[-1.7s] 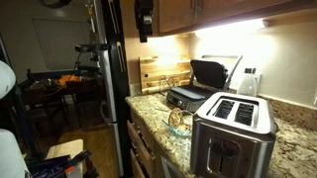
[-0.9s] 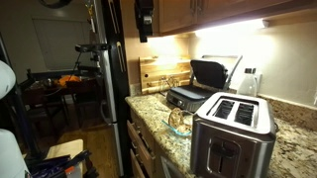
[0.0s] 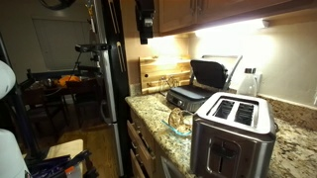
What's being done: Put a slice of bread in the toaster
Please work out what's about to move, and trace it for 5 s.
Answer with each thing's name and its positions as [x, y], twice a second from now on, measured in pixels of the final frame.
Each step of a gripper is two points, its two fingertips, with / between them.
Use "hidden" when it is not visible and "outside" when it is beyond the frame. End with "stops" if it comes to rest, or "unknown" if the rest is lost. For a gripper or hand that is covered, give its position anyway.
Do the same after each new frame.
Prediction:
gripper: [149, 38]/[145, 44] [151, 45]/[146, 49] [153, 51]/[146, 55] [156, 56]/[146, 59] [166, 63]/[154, 65] [175, 70]/[162, 71] [178, 77]/[164, 77] [177, 83]/[164, 82] [178, 88]/[165, 86] [184, 91]/[171, 88] [186, 95]/[173, 92]

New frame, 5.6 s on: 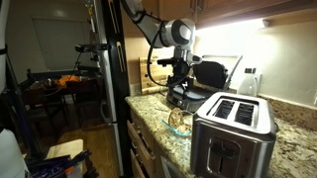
gripper: [184, 100]/[171, 96] [183, 101]/[171, 97] [180, 105]/[168, 101] [181, 110]/[169, 105] [182, 112]/[170, 107] [182, 112]/[170, 107] [181, 114]/[170, 109] [183, 114]/[171, 109] [183, 115]/[173, 110] [181, 117]/[175, 113] [178, 114]/[176, 113]

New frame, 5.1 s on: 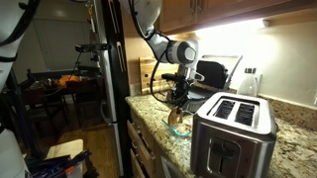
slice of bread: [175, 117] [179, 114] [182, 110] [186, 107] [186, 101] [186, 93] [190, 87] [194, 83] [198, 78] [202, 75] [208, 76]
gripper: [178, 114]/[176, 113] [182, 113]/[180, 112] [186, 109]/[184, 108] [189, 103]/[187, 102] [189, 97]/[187, 96] [188, 88]/[186, 88] [192, 82]/[190, 82] [196, 78]/[195, 78] [200, 73]/[198, 72] [205, 67]/[202, 67] [209, 69]/[207, 69]

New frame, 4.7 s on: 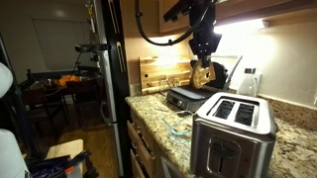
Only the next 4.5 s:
slice of bread: [204, 75] [210, 77] [214, 78] [211, 79] [210, 82] [216, 86] [219, 89] [220, 90] [220, 96] [224, 112]
gripper: [206, 67]/[204, 67] [212, 70]/[210, 70] [220, 71]/[217, 71] [213, 72]/[210, 72] [214, 75]/[210, 75] [220, 81]/[216, 81] [224, 84]/[220, 84] [224, 85]/[220, 85] [224, 87]/[220, 87] [228, 87]/[217, 87]

